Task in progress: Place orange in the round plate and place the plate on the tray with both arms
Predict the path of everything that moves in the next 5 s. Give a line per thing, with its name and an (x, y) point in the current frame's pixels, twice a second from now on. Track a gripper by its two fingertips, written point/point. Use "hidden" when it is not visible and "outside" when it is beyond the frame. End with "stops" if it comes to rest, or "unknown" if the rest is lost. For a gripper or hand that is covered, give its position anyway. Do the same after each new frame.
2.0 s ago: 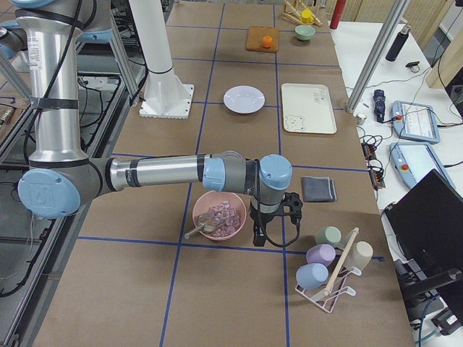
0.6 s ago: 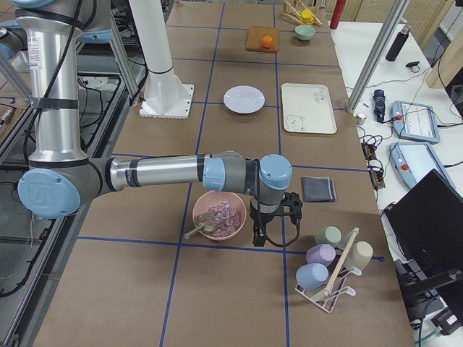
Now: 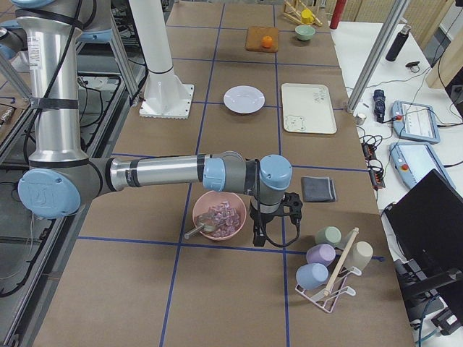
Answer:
orange: (267, 42) (267, 42) (267, 42) (267, 42) (267, 42) (267, 42) (270, 43) (274, 45) (273, 52) (257, 72) (241, 92)
robot's left gripper: outside/(260, 2) outside/(262, 1) (269, 2)/(268, 8) (269, 19)/(268, 25) (269, 31)/(268, 38) (266, 37)/(265, 44) (266, 40)/(264, 47) (269, 41)/(268, 47) (272, 52)/(273, 58) (252, 76)/(255, 82) (239, 92)/(241, 99)
robot's right gripper: (256, 217)/(256, 242) (258, 215)/(259, 240) (261, 210)/(263, 235) (261, 215)/(263, 240) (260, 217)/(262, 242) (261, 216)/(262, 241) (261, 214)/(262, 239) (262, 207)/(263, 232) (266, 193)/(266, 217) (277, 171)/(275, 194) (278, 149)/(274, 169)

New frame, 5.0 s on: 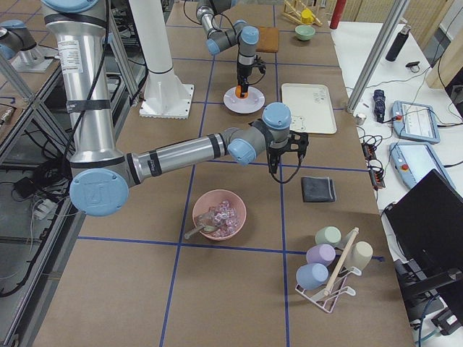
robot's left gripper: (239, 92)/(241, 99) (239, 96)/(241, 103) (241, 97)/(243, 104) (247, 90)/(250, 99) (266, 61)/(268, 69) (281, 38)/(284, 45) stops
robot's right gripper: (278, 149)/(274, 169) (277, 136)/(273, 156) (275, 134)/(271, 153) (273, 133)/(270, 152) (264, 125)/(261, 143) (257, 107)/(252, 124) (254, 105)/(250, 122) (251, 104)/(247, 120) (247, 103)/(243, 119) (246, 102)/(242, 118) (244, 100)/(240, 116)

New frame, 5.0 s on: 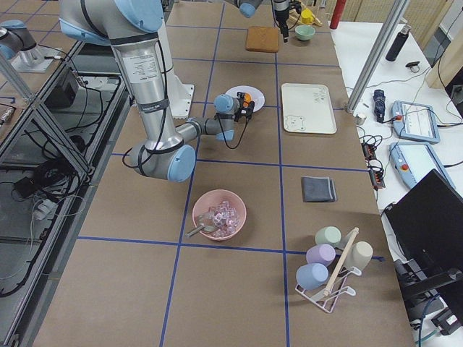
orange: (245, 98) (246, 98) (247, 96) (248, 94) (254, 85) (272, 77) (288, 80) (301, 90) (314, 100) stops
round white plate: (244, 99) (244, 98) (246, 97) (247, 95) (251, 87) (268, 79) (282, 81) (296, 92) (309, 102) stops
robot's right gripper: (244, 100)/(240, 116) (243, 99)/(239, 115) (243, 98)/(239, 114) (244, 98)/(242, 106) (247, 93)/(247, 95) (257, 84)/(257, 86) (288, 86)/(287, 88) (302, 97)/(301, 98) (302, 104)/(300, 106) (298, 105)/(292, 115) (300, 115)/(296, 129)

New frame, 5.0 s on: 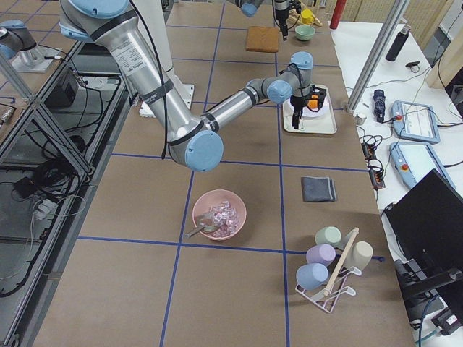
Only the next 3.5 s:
robot's left gripper: (281, 33)/(284, 41) (279, 15)/(278, 23) outside/(265, 5) outside/(261, 2) stops
robot's right gripper: (300, 115)/(296, 129) (296, 153)/(299, 171) (270, 206)/(273, 229) (258, 227)/(260, 252) (252, 233)/(251, 260) (251, 230)/(248, 257) stops

